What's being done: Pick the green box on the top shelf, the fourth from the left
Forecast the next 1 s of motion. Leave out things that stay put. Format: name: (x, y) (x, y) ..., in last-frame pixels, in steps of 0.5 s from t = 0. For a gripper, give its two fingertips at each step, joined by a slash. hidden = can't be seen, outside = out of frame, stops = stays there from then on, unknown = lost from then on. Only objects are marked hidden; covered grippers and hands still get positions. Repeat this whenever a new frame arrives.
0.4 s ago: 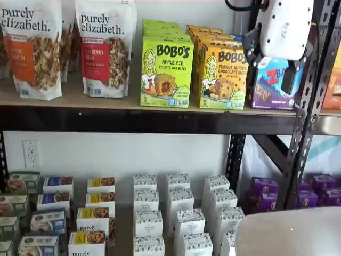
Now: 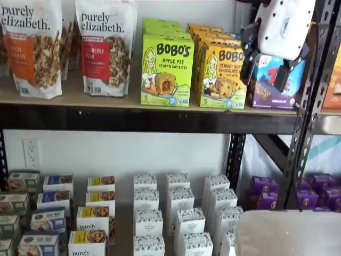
white gripper with black fingers: (245, 84)/(279, 91) (239, 83)/(273, 88) (221, 72)/(254, 78)

